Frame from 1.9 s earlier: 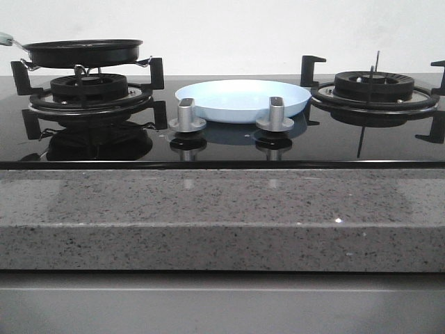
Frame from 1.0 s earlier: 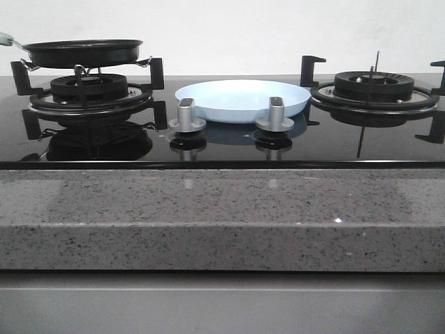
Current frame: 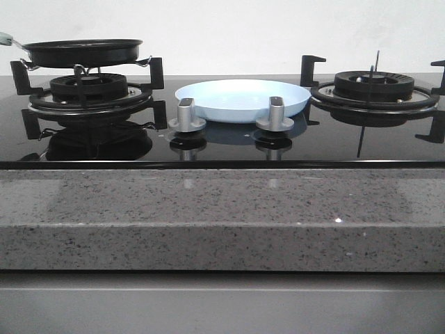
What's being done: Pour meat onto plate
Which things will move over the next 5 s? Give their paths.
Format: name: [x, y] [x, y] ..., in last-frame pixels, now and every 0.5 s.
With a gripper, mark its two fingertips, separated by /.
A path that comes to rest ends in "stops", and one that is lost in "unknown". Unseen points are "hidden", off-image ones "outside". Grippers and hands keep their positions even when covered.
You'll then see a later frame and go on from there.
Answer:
light blue plate: [243, 101] [243, 101] [243, 101] [243, 101] [243, 101] [243, 101] [243, 101] [242, 100] [242, 88] [240, 38] [245, 76]
robot's right gripper: outside outside outside outside outside [326, 25]/[358, 30] [290, 80]/[312, 82] [290, 91]/[305, 92] [290, 68]/[292, 68] [296, 16]/[297, 17] [312, 52]/[314, 53]

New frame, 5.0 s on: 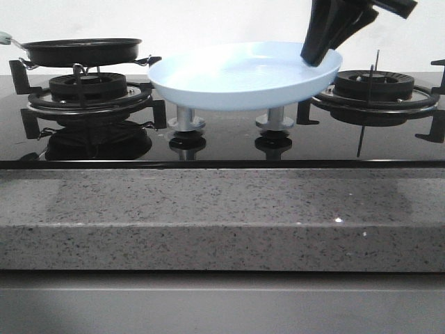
light blue plate: [245, 76] [235, 74] stops
black frying pan: [82, 53] [82, 53] [82, 53] [82, 53] [82, 53] [82, 53] [83, 48] [69, 25] [154, 2] [192, 13] [212, 3]
brown meat pieces: hidden hidden hidden hidden hidden hidden hidden [61, 19] hidden [191, 26] [219, 50]
robot's left gripper: outside outside outside outside outside/[9, 6] outside outside outside outside outside outside

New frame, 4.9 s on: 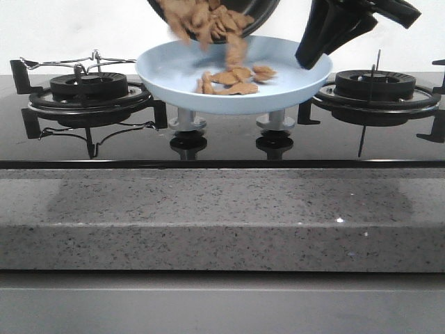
black frying pan: [211, 3] [214, 3] hidden hidden [85, 45] [84, 51] stops
brown meat pieces: [217, 43] [229, 81] stops
robot's left gripper: outside outside outside outside outside outside [10, 47]/[18, 11] [18, 21]/[18, 20] outside outside outside

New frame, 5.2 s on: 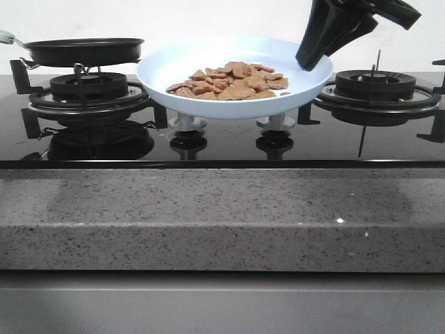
light blue plate: [234, 78] [228, 51] [226, 57] [228, 85] [229, 102] stops
brown meat pieces: [229, 82] [222, 57] [222, 63] [226, 88] [229, 104] stops
robot's right gripper: [308, 54]/[309, 55] [301, 35]/[303, 36] [291, 50]/[292, 51] [289, 74]/[292, 76] [289, 59]/[301, 65] [306, 37]/[306, 37] outside outside outside stops

